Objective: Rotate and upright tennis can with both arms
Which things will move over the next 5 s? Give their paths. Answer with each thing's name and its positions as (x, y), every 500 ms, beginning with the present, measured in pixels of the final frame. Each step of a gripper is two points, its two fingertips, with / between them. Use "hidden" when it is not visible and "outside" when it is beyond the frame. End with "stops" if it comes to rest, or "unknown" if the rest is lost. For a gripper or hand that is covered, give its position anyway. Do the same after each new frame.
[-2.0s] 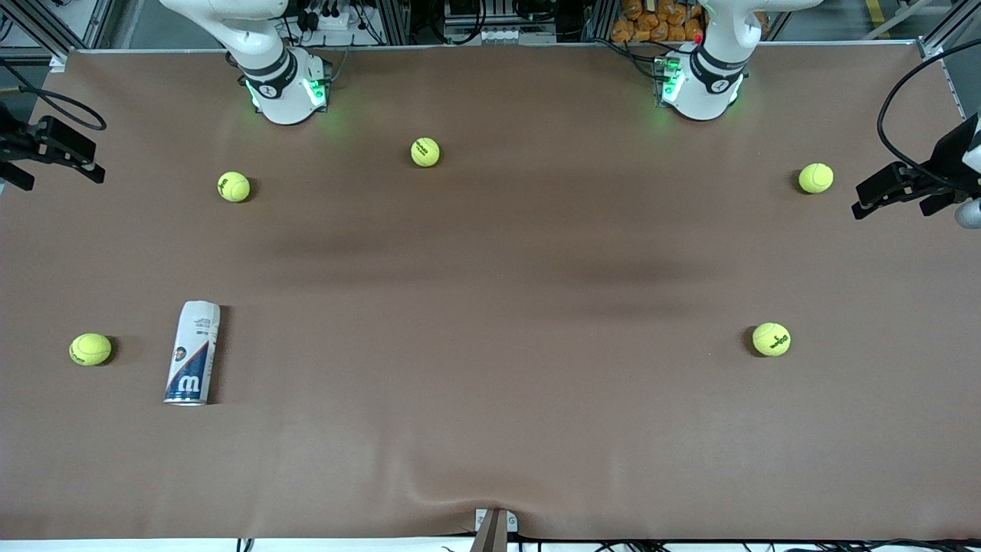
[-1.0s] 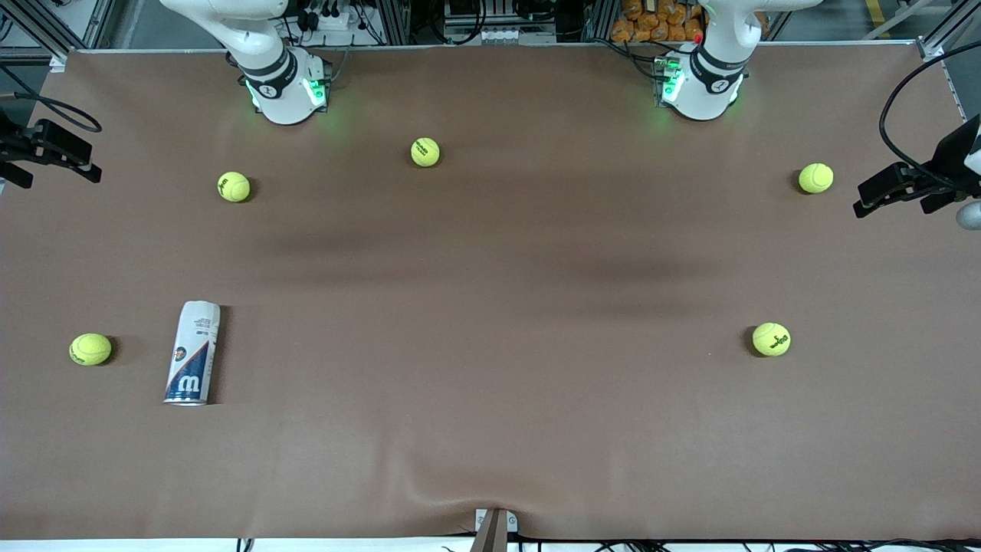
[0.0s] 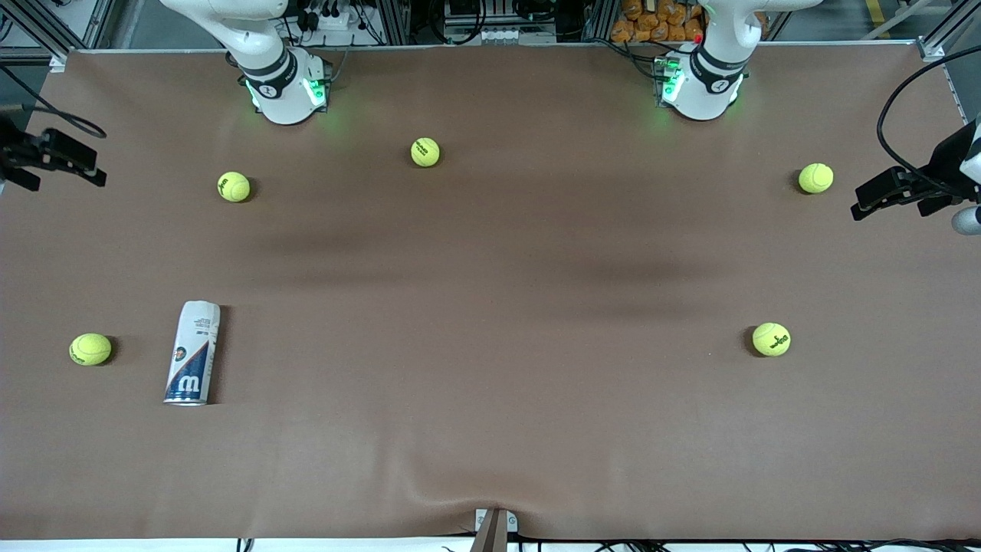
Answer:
white and blue tennis ball can: (192, 353) (192, 353) (192, 353) (192, 353) (192, 353) (192, 353) (196, 358) (230, 371) (310, 362) (409, 318) (483, 284)
robot's right gripper: (40, 185)/(102, 180) (79, 237)/(134, 236) (128, 295)/(176, 292) (160, 322)/(203, 319) (175, 326)/(216, 323) (180, 327)/(221, 322) (183, 334)/(217, 328) (202, 351)/(235, 341) (278, 363)/(307, 342) (384, 336)/(398, 308) (463, 289)/(460, 261)

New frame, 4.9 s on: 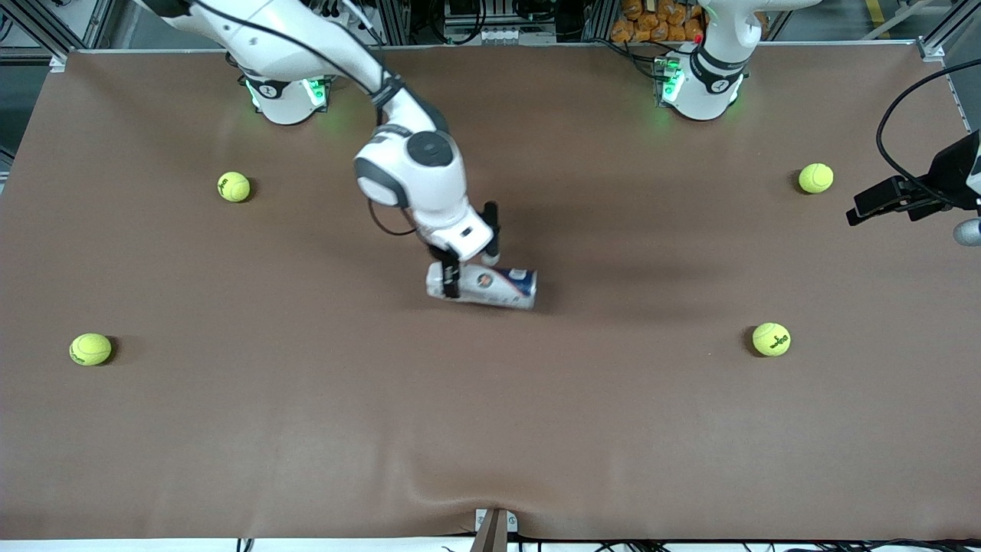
robot's left gripper: (851, 221)/(908, 215) (847, 224)/(901, 218) (829, 233)/(880, 228) (811, 236)/(860, 232) (785, 243)/(825, 240) (761, 250)/(797, 247) (726, 270)/(753, 264) (698, 281)/(723, 275) (655, 287)/(677, 282) (616, 282)/(634, 286) (582, 274)/(594, 279)
robot's right gripper: (453, 298)/(454, 270) (462, 288)/(455, 260) (472, 298)/(464, 265) (472, 300)/(466, 265) (427, 312)/(433, 268) (202, 350)/(251, 301) (84, 277)/(153, 245) (46, 220)/(119, 209) (41, 211)/(110, 202) (43, 184)/(110, 180) (47, 184)/(113, 180)

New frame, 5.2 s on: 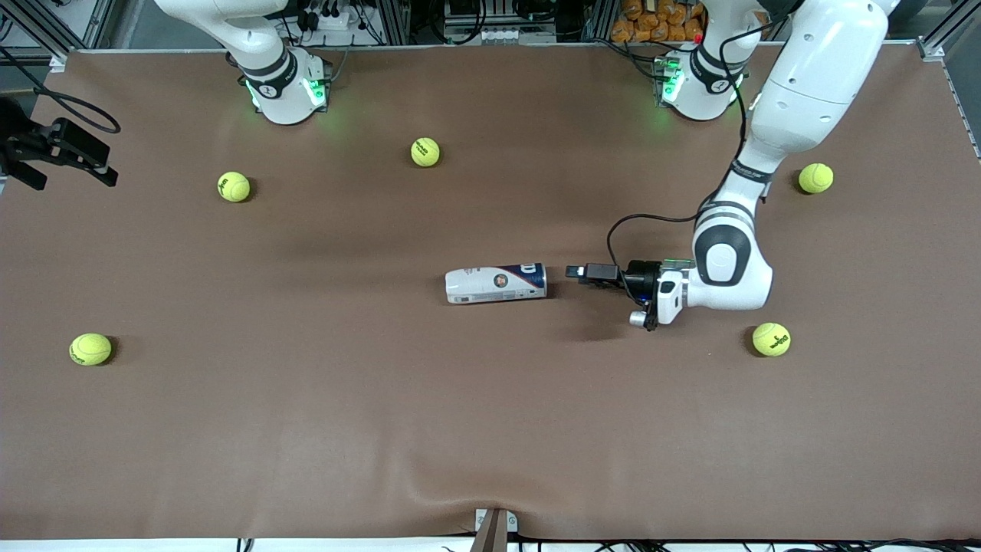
white and blue tennis ball can: (495, 284) (495, 284) (495, 284) (495, 284) (490, 286) (481, 281) (479, 270) (484, 257) (491, 244) (494, 238) (494, 236)
robot's left gripper: (567, 273)/(578, 279) (543, 274)/(555, 278) (530, 277)/(543, 281) (522, 277)/(527, 279) (520, 284)/(521, 284) (501, 278)/(503, 278) (490, 268)/(492, 268) (481, 261)/(484, 261) (470, 239)/(473, 238) (484, 226)/(486, 225) (478, 226)/(480, 224)
robot's right gripper: (47, 184)/(113, 180) (36, 185)/(102, 183) (31, 187)/(97, 186) (29, 189)/(96, 187) (29, 189)/(96, 188) (29, 189)/(96, 188) (28, 190)/(95, 189) (27, 197)/(93, 196) stops

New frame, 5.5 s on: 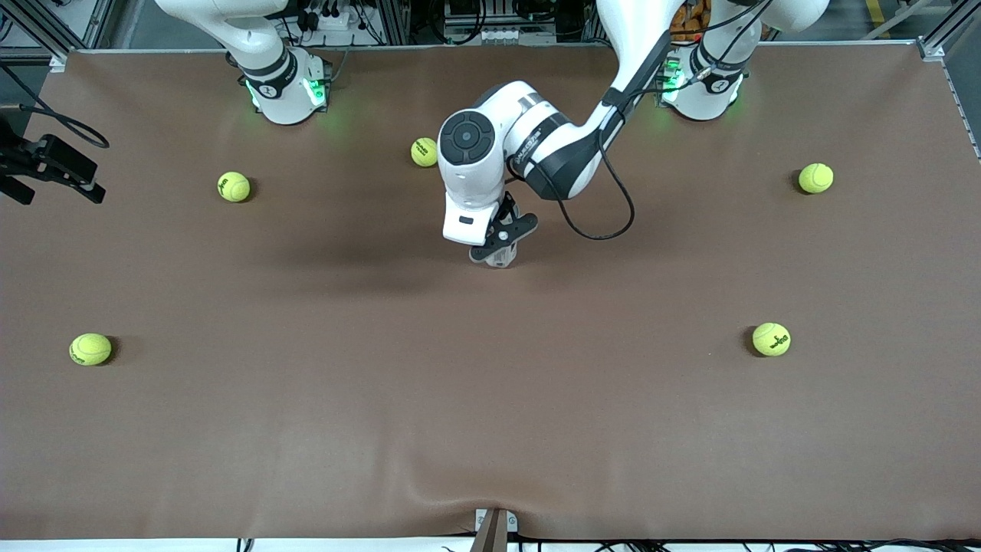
robot's left gripper: (482, 230)/(484, 228) (482, 230)/(485, 229) (471, 238)/(496, 223) (457, 237)/(496, 214) (482, 234)/(526, 211) (567, 248)/(616, 224) (680, 260)/(732, 239) (752, 255)/(805, 235) (762, 253)/(815, 234) (814, 253)/(869, 240) (841, 176)/(900, 166)

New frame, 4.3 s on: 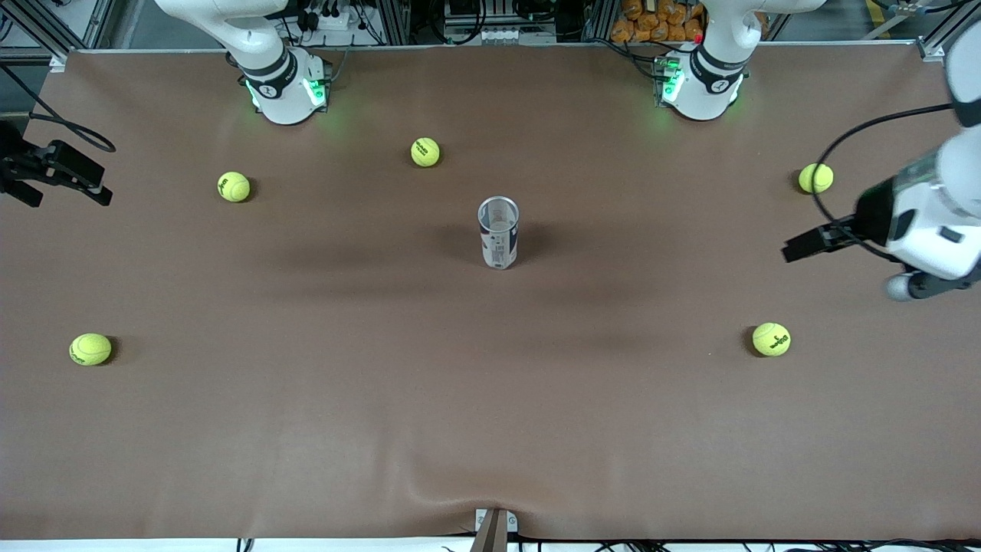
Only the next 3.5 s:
robot's left gripper: (786, 256)/(839, 238) (833, 203)/(891, 193) (860, 166)/(923, 159) (860, 197)/(924, 191) (883, 195)/(949, 192) (876, 196)/(942, 193) stops

